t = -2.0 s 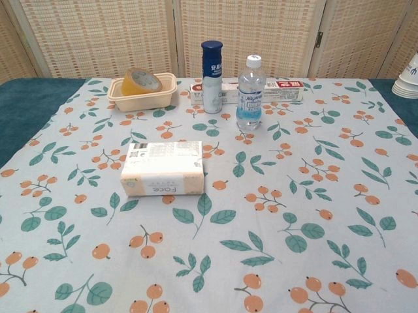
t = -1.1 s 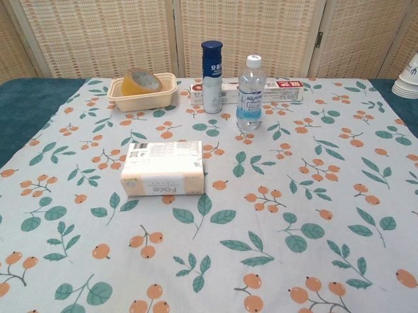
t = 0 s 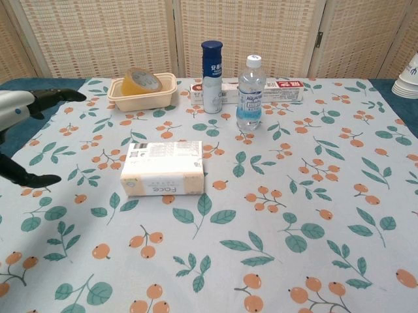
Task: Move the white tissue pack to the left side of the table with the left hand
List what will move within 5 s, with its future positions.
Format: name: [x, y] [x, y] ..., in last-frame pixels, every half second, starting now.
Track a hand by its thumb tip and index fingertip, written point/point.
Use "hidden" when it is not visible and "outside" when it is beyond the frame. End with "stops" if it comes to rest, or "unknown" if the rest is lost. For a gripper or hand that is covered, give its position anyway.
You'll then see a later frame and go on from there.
white and peach tissue pack: [163, 168] [163, 168] [163, 168] [163, 168] [163, 168] [163, 168] [163, 168] [163, 168] [162, 167] [171, 150] [173, 112]
left robot hand: [59, 179]/[85, 98] [112, 172]/[136, 96] [140, 164]/[167, 92] [160, 180]/[194, 115] [178, 188]/[208, 123] [185, 181]/[211, 117] [192, 182]/[215, 120] [188, 183]/[208, 124] [184, 182]/[200, 137] [192, 160]/[204, 117] [186, 113]/[190, 68]

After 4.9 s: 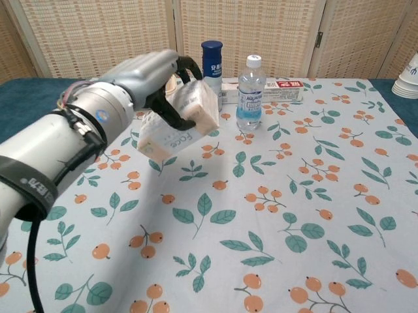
white and peach tissue pack: [178, 121] [151, 76] [104, 80] [88, 107] [88, 124] [82, 132] [78, 135] [80, 138] [83, 139] stops
left robot hand: [194, 124]/[201, 78] [155, 68]/[146, 27] [101, 68]/[86, 38] [85, 96]/[69, 69] [84, 115]/[70, 88] [74, 125]/[60, 100] [70, 133]/[55, 107] [72, 142]/[56, 114] [71, 145]/[45, 102] [46, 128]/[23, 77] [38, 115]/[36, 56]

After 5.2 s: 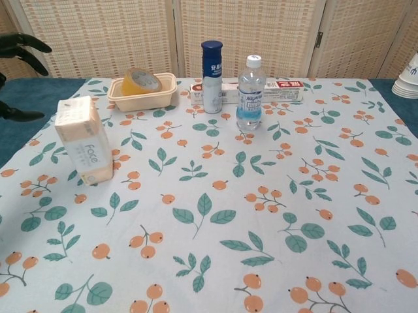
white and peach tissue pack: [84, 140] [84, 140] [84, 140] [84, 140] [84, 140] [83, 140] [80, 139] [84, 130] [118, 99] [139, 97] [140, 123]
left robot hand: [43, 115]/[51, 50] [74, 136]/[110, 78] [75, 127]/[112, 70] [84, 127]/[110, 73] [83, 128]/[109, 77] [78, 133]/[102, 88] [74, 136]/[92, 103] [78, 128]/[92, 99] [107, 99]/[116, 66] [123, 100]/[124, 67] [123, 128]/[116, 100]

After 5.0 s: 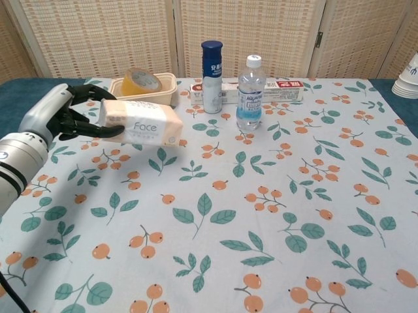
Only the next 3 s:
white and peach tissue pack: [140, 123] [132, 125] [131, 138] [131, 144] [131, 149] stops
left robot hand: [123, 128]/[116, 100] [117, 134]/[107, 105] [116, 148]/[106, 120] [116, 153]/[102, 113] [116, 152]/[96, 95] [98, 128]/[74, 67] [51, 104]/[59, 72]

